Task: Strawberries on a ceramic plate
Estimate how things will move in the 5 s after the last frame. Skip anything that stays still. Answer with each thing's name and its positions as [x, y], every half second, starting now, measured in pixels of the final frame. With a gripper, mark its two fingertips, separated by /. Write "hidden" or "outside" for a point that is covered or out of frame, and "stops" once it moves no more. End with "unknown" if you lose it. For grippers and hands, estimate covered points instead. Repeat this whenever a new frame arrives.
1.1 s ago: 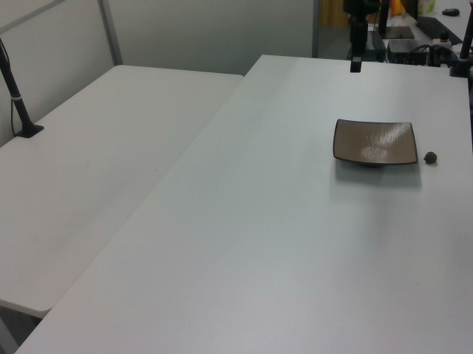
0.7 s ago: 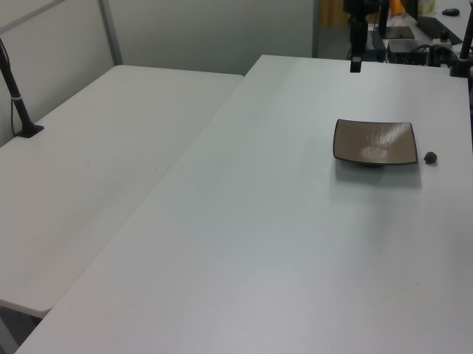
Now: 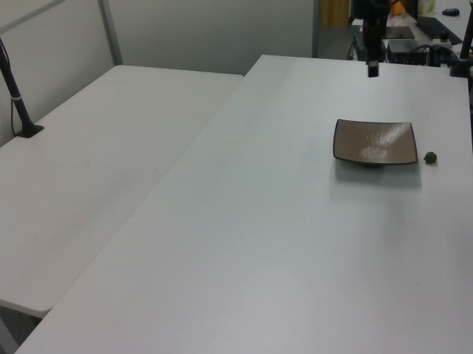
small dark green strawberry: [430, 158] [430, 158] [430, 158] [430, 158] [430, 158] [430, 158] [430, 158] [432, 138] [432, 113] [398, 111] [377, 129]
gripper: [372, 65]/[374, 76] [415, 67]/[424, 77] [443, 96]/[452, 108] [433, 113]/[442, 129] [430, 128]/[441, 144] [425, 145]/[437, 162] [428, 158]/[433, 165] [437, 152]/[442, 158] [431, 113]/[436, 118] [397, 113]/[400, 118] [377, 130]/[379, 135]

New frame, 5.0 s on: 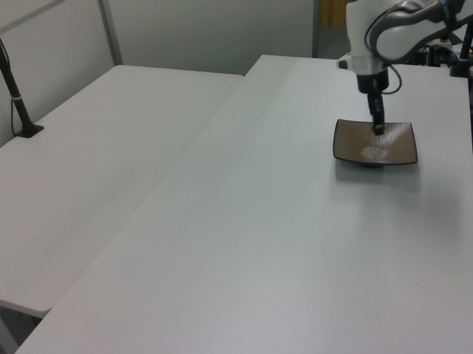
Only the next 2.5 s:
small dark green strawberry: [378, 128] [373, 145] stops
gripper: [378, 129]/[380, 134] [373, 145]/[374, 150] [366, 136]/[367, 151] [358, 90]/[354, 106] [364, 56]/[360, 69] [350, 60]/[347, 71]

